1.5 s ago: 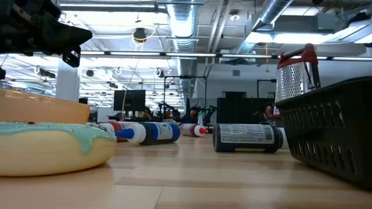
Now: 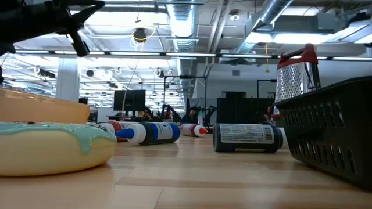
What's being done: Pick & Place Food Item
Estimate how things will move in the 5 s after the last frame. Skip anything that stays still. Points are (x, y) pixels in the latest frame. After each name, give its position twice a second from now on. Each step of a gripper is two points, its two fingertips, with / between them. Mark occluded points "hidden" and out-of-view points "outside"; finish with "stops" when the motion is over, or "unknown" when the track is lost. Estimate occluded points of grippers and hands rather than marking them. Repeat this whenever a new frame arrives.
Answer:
light blue food coloring bottle: hidden hidden hidden hidden hidden hidden (246, 125) (311, 65) hidden hidden hidden
robot's left gripper: (107, 5)/(106, 5) outside outside outside outside outside outside outside outside outside outside
robot's right gripper: outside outside (232, 21)/(232, 33) (242, 78)/(232, 84) (252, 118)/(239, 119) (254, 138)/(242, 136) (247, 146)/(242, 144) (324, 78)/(315, 85) outside outside outside

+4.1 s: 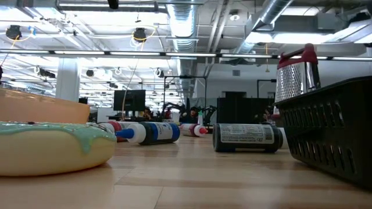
black bottle with white label: (251, 138) (251, 138) (251, 138) (251, 138) (251, 138) (251, 138) (251, 138) (249, 137) (243, 120) (280, 69) hidden
robot's right gripper: outside outside outside (257, 50)/(253, 63) (280, 87)/(261, 99) (286, 123)/(267, 130) (286, 144)/(267, 148) (285, 155)/(274, 156) (275, 147)/(269, 147) (307, 81)/(301, 85) outside

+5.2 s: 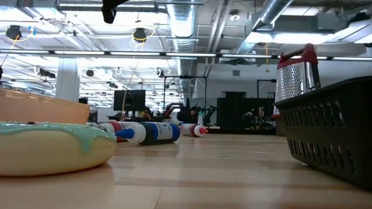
orange-red food coloring bottle: (118, 131) (118, 131) (118, 131) (118, 131) (118, 131) (118, 131) (118, 131) (118, 131) (127, 109) (149, 54) hidden
robot's left gripper: outside outside outside (137, 15)/outside (117, 72)/(128, 68) (119, 101)/(140, 98) (93, 117)/(114, 115) (90, 139)/(112, 136) (102, 142)/(114, 140) (134, 83)/(141, 75) (186, 10)/outside
robot's right gripper: outside outside outside (307, 17)/(307, 36) outside/(294, 16) outside outside outside outside outside outside

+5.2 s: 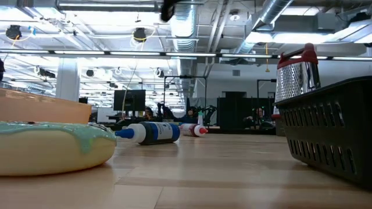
robot's left gripper: outside outside outside outside outside outside outside outside outside (142, 25)/(147, 7) (116, 61)/(128, 37)
robot's right gripper: outside outside outside outside outside outside outside outside outside outside outside/(316, 17)

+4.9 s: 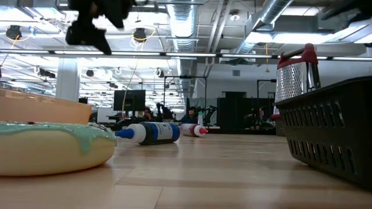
dark bottle with blue nozzle: (151, 133) (151, 133) (151, 133) (156, 116) (187, 51) hidden hidden hidden hidden hidden hidden
robot's left gripper: (110, 55)/(122, 32) (130, 114)/(147, 99) (130, 143)/(150, 135) (131, 142)/(138, 139) (192, 38)/(196, 27) outside outside outside outside (188, 10)/outside (163, 21)/(171, 2)
robot's right gripper: (310, 0)/(322, 21) outside outside outside outside outside outside outside outside outside/(240, 1) outside

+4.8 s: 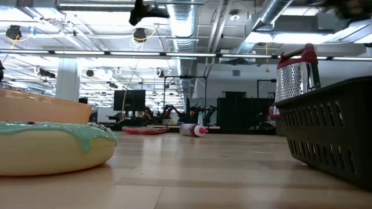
pink food coloring bottle: (193, 130) (193, 130) (193, 130) (193, 130) (193, 130) (193, 130) (193, 130) (194, 130) (195, 130) (211, 122) (287, 80)
robot's left gripper: (169, 15)/outside (165, 20)/outside (166, 19)/outside (165, 19)/outside (168, 14)/outside (165, 5)/outside outside stops
robot's right gripper: outside/(326, 10) outside outside outside (289, 65)/(307, 78) (212, 115)/(229, 123) (190, 127)/(205, 130) (195, 131)/(210, 134) (196, 144)/(211, 145) (196, 140)/(202, 140) (247, 80)/(252, 82)

